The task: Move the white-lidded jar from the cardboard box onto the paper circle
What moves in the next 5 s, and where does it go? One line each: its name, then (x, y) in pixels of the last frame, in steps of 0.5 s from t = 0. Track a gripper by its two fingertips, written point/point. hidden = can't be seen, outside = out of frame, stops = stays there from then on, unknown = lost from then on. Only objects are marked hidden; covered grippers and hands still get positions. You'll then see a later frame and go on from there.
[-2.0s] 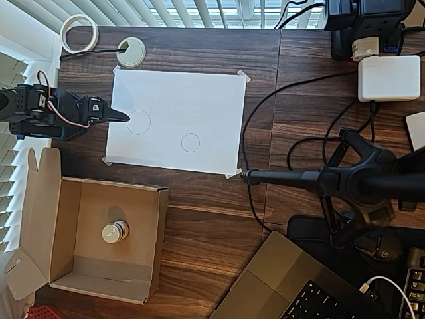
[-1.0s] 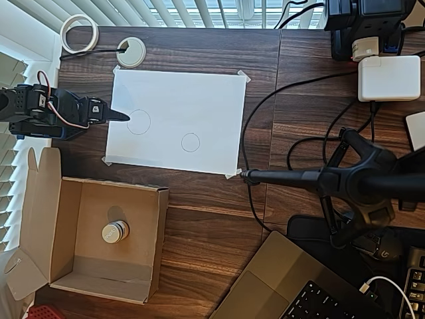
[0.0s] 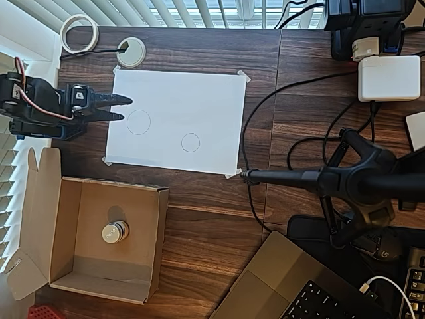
white-lidded jar: (116, 232) (116, 232) (116, 232) (116, 232) (116, 232) (116, 232) (116, 233) (117, 235) (107, 242) (117, 222) (147, 183)
gripper: (126, 119)/(135, 107) (126, 183)/(145, 168) (96, 266)/(123, 253) (114, 265)/(140, 249) (111, 259)/(137, 243) (115, 251)/(139, 233) (116, 244)/(137, 228) (117, 245)/(131, 235) (113, 253)/(128, 242) (99, 250)/(115, 237) (154, 181)/(163, 161)

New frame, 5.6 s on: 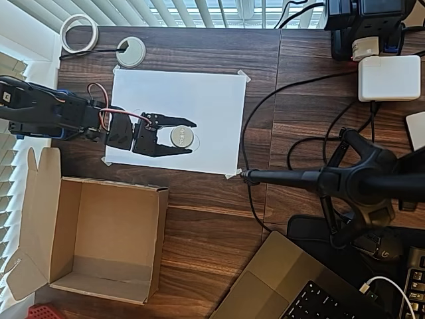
gripper: (193, 150)/(197, 131) (196, 151)/(200, 133) (199, 147)/(202, 131) (200, 150)/(203, 133) (199, 152)/(203, 135) (198, 151)/(202, 134) (197, 151)/(202, 128) (181, 139)/(186, 112) (157, 119)/(156, 103) (148, 115)/(148, 114) (140, 113)/(140, 113)

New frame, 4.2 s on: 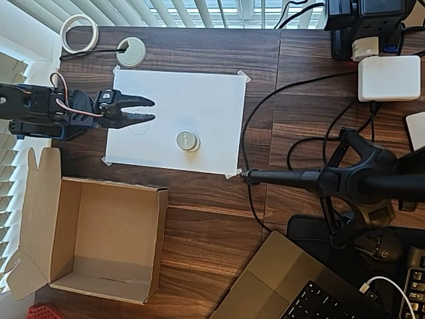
gripper: (156, 117)/(155, 108) (144, 115)/(144, 115) (139, 113)/(139, 113) (137, 118)/(137, 118) stops

